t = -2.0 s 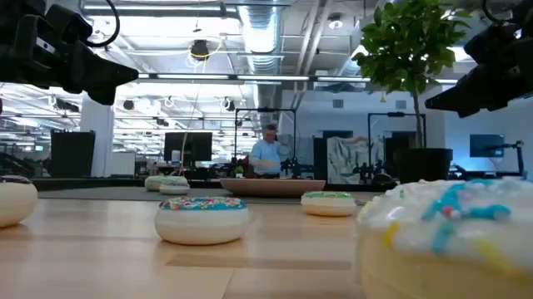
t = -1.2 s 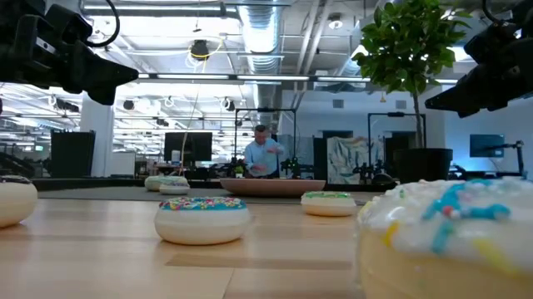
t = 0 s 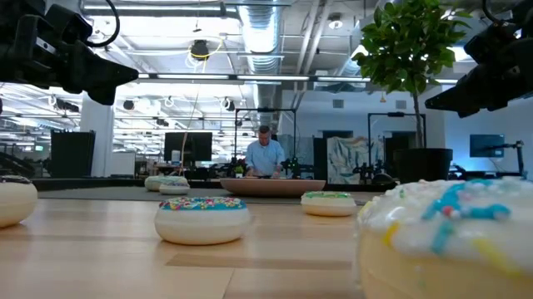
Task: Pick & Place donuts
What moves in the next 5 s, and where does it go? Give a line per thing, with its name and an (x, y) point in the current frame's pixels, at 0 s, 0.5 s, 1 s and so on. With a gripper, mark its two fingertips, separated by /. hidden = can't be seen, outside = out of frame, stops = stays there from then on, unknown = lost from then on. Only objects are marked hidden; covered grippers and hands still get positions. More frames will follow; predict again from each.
robot's left gripper: (136, 75)/(136, 75) (136, 75)/(136, 75) (137, 73)/(137, 73) (140, 48)/(139, 48) (197, 62)/(198, 50) (171, 122)/(192, 119) (145, 152)/(167, 156) (145, 167)/(162, 170) (153, 182)/(169, 184) stops

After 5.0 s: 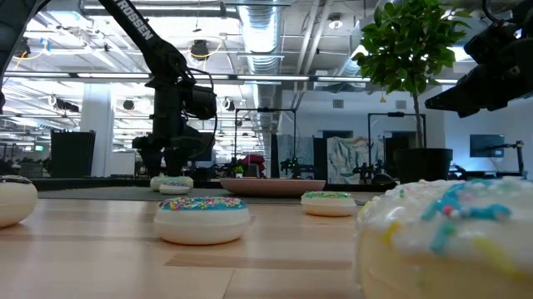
pale green frosted donut: (172, 184) (172, 184) (179, 184) (179, 184) (178, 184) (178, 183) (176, 181) (181, 180) stops
robot's left gripper: (154, 182)/(171, 184) (155, 182)/(171, 184) (162, 183)/(179, 185) (159, 187)/(177, 188) (161, 187)/(175, 188) (162, 188)/(173, 188) (161, 188)/(172, 188) (169, 177)/(180, 176) (169, 176)/(179, 176) (170, 180)/(180, 180) (172, 180)/(181, 180)

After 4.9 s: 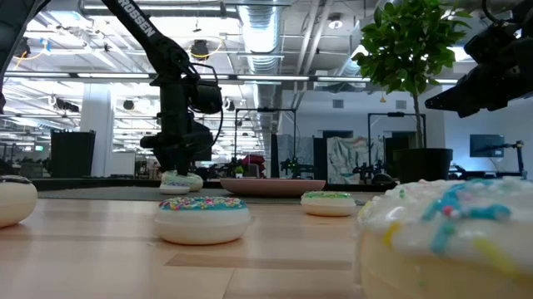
pale green frosted donut: (182, 181) (188, 174) (195, 167) (211, 159) (242, 149) (268, 147) (273, 169) (274, 180) stops
robot's left gripper: (171, 180)/(181, 180) (174, 180)/(182, 180) (177, 180)/(184, 179) (210, 152)/(217, 149) (249, 125)/(256, 121) (257, 148)/(265, 145) (263, 176)/(271, 173) (259, 174)/(271, 171) (263, 122)/(274, 116) (260, 57)/(262, 55) (254, 35)/(254, 35)

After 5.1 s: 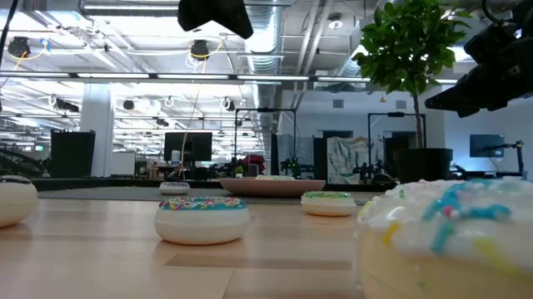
small orange donut: hidden hidden hidden hidden hidden hidden hidden hidden hidden (456, 154) (441, 115)
robot's left gripper: (251, 36)/(251, 36) (222, 69)/(222, 69) (170, 68)/(170, 68) (135, 99)/(135, 99) (142, 99)/(142, 99) stops
robot's right gripper: (426, 107)/(425, 107) (425, 108)/(425, 108) (411, 87)/(411, 87) (431, 92)/(431, 92) (470, 123)/(475, 122) (460, 160)/(483, 158) (462, 192)/(492, 187) (462, 201)/(490, 196) (464, 200)/(481, 197) (435, 155)/(451, 159) (438, 94)/(451, 104)

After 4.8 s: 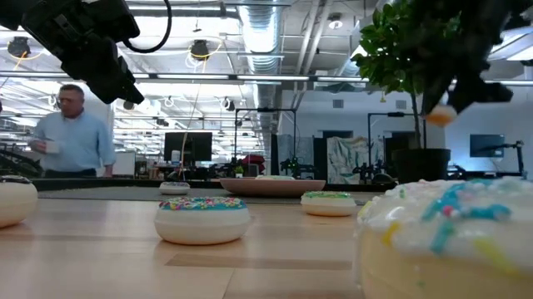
robot's left gripper: (142, 99)/(142, 99) (142, 99)/(142, 99) (142, 98)/(142, 98) (142, 98)/(142, 98) (142, 99)/(142, 99) (145, 94)/(145, 94) (162, 84)/(161, 79) (170, 84)/(173, 62) (146, 87)/(166, 73) (111, 97)/(151, 83) (76, 128)/(118, 118)
robot's right gripper: (425, 112)/(439, 121) (526, 116)/outside outside outside outside outside (468, 94)/(508, 106) (422, 109)/(423, 110) (449, 128)/(449, 128) (459, 118)/(459, 118) (463, 117)/(463, 117)

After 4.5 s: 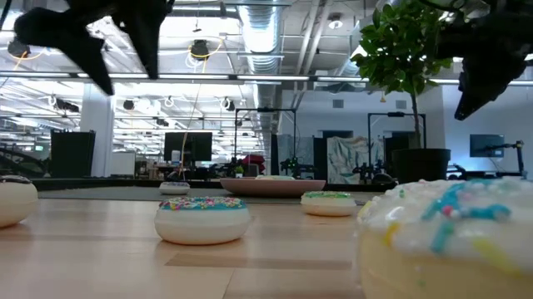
chocolate frosted donut: (10, 201) (10, 201) (10, 201) (10, 201) (10, 201) (10, 201) (13, 201) (20, 203) stops
robot's left gripper: (111, 97)/(151, 83) (76, 128)/(118, 118) (85, 128)/(124, 114) outside/(21, 157) outside outside outside outside outside outside outside
robot's right gripper: (459, 118)/(459, 118) (463, 117)/(463, 117) (471, 123)/(471, 123) (470, 122)/(470, 122) stops

